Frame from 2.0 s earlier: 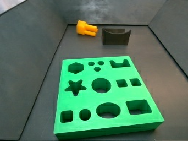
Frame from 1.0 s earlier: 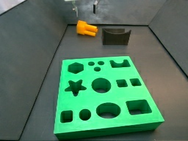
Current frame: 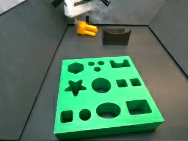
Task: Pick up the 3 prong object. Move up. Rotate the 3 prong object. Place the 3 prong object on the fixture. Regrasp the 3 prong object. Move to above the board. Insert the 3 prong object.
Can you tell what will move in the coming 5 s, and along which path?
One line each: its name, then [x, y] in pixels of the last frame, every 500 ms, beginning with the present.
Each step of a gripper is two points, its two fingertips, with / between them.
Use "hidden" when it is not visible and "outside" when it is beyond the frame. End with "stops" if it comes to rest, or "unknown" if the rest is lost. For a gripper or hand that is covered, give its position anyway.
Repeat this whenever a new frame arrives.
orange three-prong object: [86, 29] [86, 29] [87, 29] [87, 29] [86, 28] [86, 25] [87, 21] [87, 16] [85, 14] [84, 13] [83, 12]
gripper: [88, 24]/[78, 29] [87, 24]/[79, 29] [88, 29]/[80, 34] [87, 31]/[83, 34] [86, 32]/[82, 34] [86, 30]/[82, 33] [86, 23]/[82, 25] [87, 18]/[82, 20] [87, 17]/[81, 19] stops

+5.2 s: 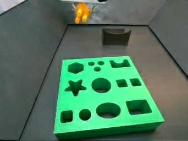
orange three-prong object: [82, 12] [81, 12] [80, 12] [79, 11] [79, 11] [80, 10] [82, 10] [83, 11] [84, 12] [84, 14] [84, 17]
gripper: [88, 18]/[80, 18] [87, 19]/[81, 17] [87, 19]/[82, 17] [86, 19]/[83, 17] [84, 19]/[84, 16] [83, 19]/[85, 17] [82, 19]/[86, 17] [81, 19]/[87, 17] [81, 18]/[88, 18] [80, 18]/[88, 18] [80, 24]/[88, 25]

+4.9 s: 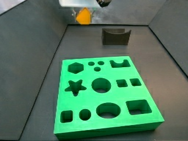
orange three-prong object: [84, 16] [84, 24] [84, 30] stops
gripper: [80, 23]/[88, 23] [81, 31]/[88, 31] [78, 36]/[91, 36] [77, 30]/[92, 30] [76, 21]/[93, 21] [76, 20]/[92, 19] [77, 22]/[90, 19] [79, 23]/[88, 18] [82, 24]/[86, 18] [85, 24]/[83, 17] [88, 23]/[81, 18]

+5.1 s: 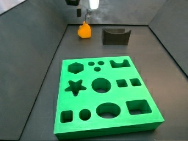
orange three-prong object: [85, 30] [85, 30] [85, 30] [85, 30] [85, 30] [85, 30] [84, 25] [84, 19] [84, 13] [83, 5] [84, 1]
gripper: [88, 23]/[80, 18] [90, 23]/[78, 18] [92, 22]/[76, 19] [92, 21]/[76, 20] [92, 26]/[76, 26] [92, 33]/[76, 32] [88, 36]/[81, 36] [88, 29]/[81, 29] [88, 20]/[80, 20] [88, 11]/[80, 11] [88, 0]/[79, 0]

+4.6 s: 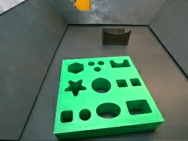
orange three-prong object: [83, 3] [85, 0] [92, 0] [98, 0] [105, 0] [110, 1] [116, 1] [118, 7] [118, 19] [118, 26] [118, 26]
gripper: [88, 8]/[80, 8] outside [97, 1]/[88, 1] [103, 2]/[94, 2] [108, 3]/[99, 3] [118, 4]/[109, 5] [125, 4]/[116, 4] [124, 9]/[115, 10] [122, 27]/[114, 27] [122, 33]/[114, 33] [126, 34]/[109, 33]

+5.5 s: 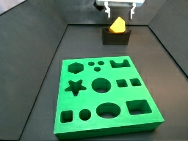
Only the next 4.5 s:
gripper: [130, 21]/[111, 20] [134, 6]/[113, 5] [135, 1]/outside [134, 2]/outside [133, 0]/outside outside outside outside [127, 5]/[108, 4] [125, 19]/[107, 19]

